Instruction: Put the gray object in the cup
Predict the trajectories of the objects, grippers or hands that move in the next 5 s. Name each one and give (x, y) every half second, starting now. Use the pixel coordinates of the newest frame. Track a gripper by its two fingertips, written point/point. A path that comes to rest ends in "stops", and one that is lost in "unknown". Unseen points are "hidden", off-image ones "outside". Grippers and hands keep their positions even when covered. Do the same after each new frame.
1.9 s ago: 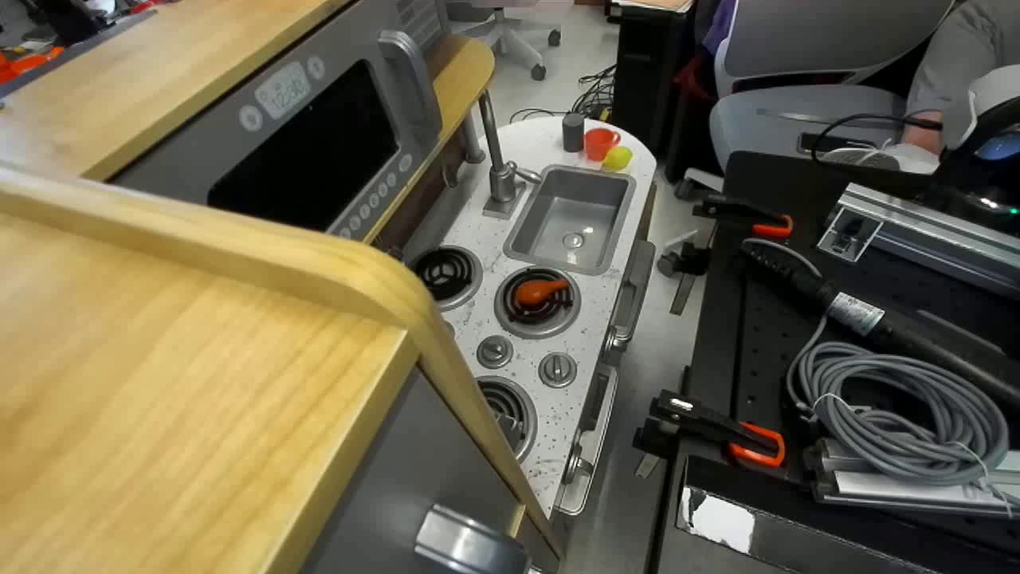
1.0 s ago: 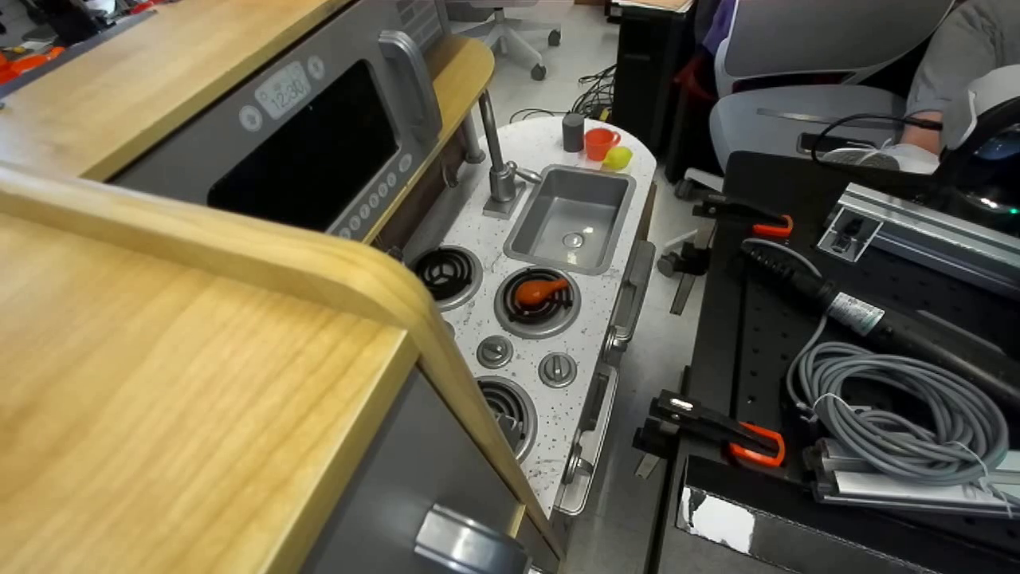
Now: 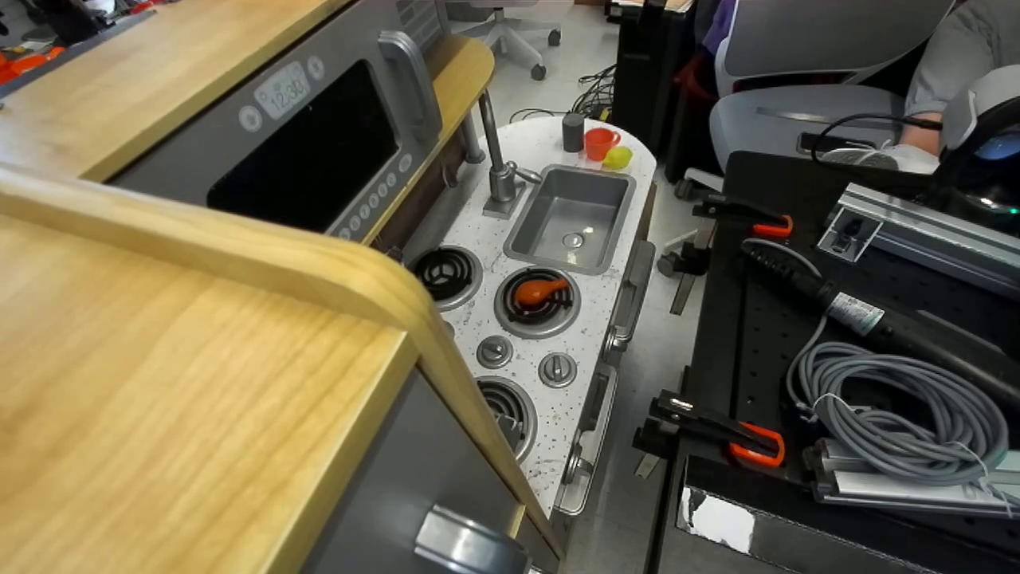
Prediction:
gray cylindrical shaker: (572, 132) (572, 132) (572, 132) (572, 132) (572, 132) (572, 132) (572, 132) (572, 132) (571, 126) (568, 93) (593, 103)
gripper: outside/(648, 26) (647, 21)/(635, 51) (651, 31)/(628, 63) (626, 49)/(600, 78) (611, 77)/(586, 107) (596, 95)/(573, 124) (588, 102)/(566, 131) (582, 112)/(567, 136) (575, 117)/(567, 130) (569, 85)/(562, 98) (595, 89)/(589, 101)

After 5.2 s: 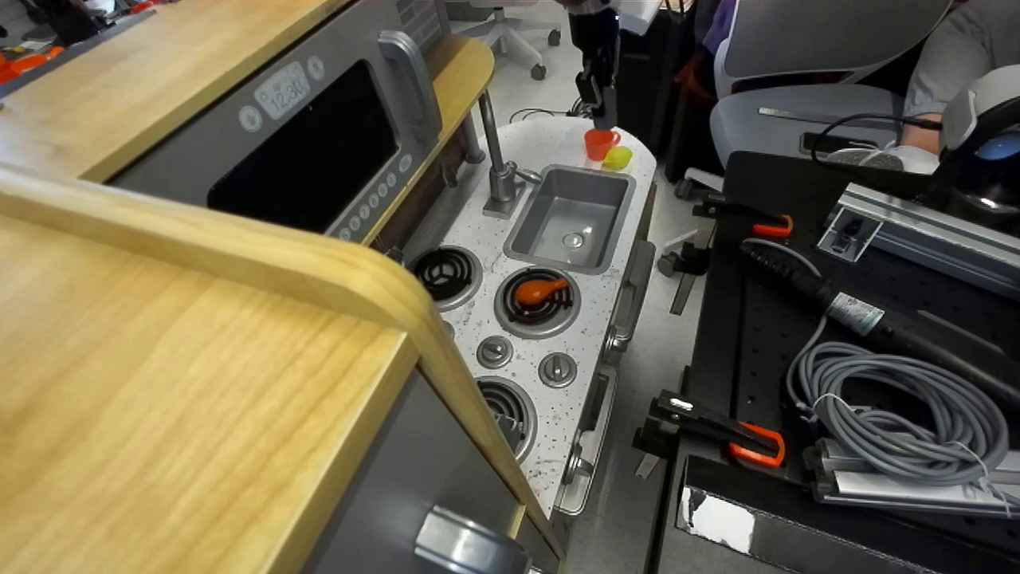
gray cylindrical shaker: (604, 108) (607, 129) (608, 122) (608, 112) (602, 112) (598, 123) (598, 136) stops
gripper: (606, 103)/(600, 115) (609, 124)/(603, 135) (610, 118)/(604, 128) (610, 107)/(604, 117) (602, 102)/(596, 113) (599, 116)/(593, 127) (595, 93)/(582, 118) (610, 37)/(594, 65) (642, 25)/(629, 52) stops

